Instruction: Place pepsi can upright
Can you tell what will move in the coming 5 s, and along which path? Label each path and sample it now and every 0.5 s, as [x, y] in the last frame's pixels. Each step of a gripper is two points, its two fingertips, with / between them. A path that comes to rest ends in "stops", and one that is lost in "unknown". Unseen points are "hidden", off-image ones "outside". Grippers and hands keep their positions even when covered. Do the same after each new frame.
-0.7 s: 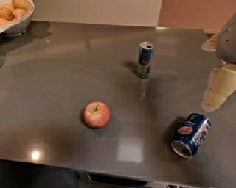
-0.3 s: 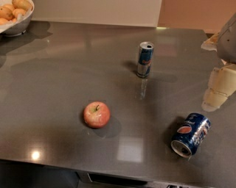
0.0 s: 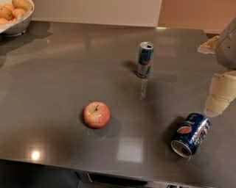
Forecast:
blue Pepsi can: [191, 135] [191, 135] [191, 135] [191, 135] [191, 135] [191, 135] [191, 136] [191, 135] [191, 129] [190, 122] [186, 114]
robot gripper: [198, 50]/[209, 115] [188, 65]/[217, 132] [178, 80]/[222, 145] [169, 96]/[225, 156] [165, 108]/[227, 162] [162, 116]/[228, 167] [166, 126]/[214, 162] [171, 133]/[199, 154] [172, 124]/[198, 149] [173, 112]/[195, 140] [171, 101]/[187, 129]

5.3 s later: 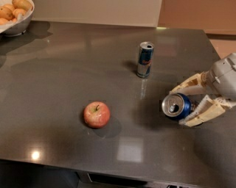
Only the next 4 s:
blue Pepsi can: [183, 110] [181, 105] [183, 105] [187, 109] [188, 112] [187, 115] [186, 117] [185, 116] [184, 117]
robot gripper: [170, 94]/[182, 123] [171, 87]/[178, 116] [176, 87]/[179, 115] [183, 91]/[183, 117] [187, 94]/[184, 120] [189, 98]/[184, 122] [190, 100]/[183, 122] [188, 96]/[187, 128] [185, 88]/[199, 147]

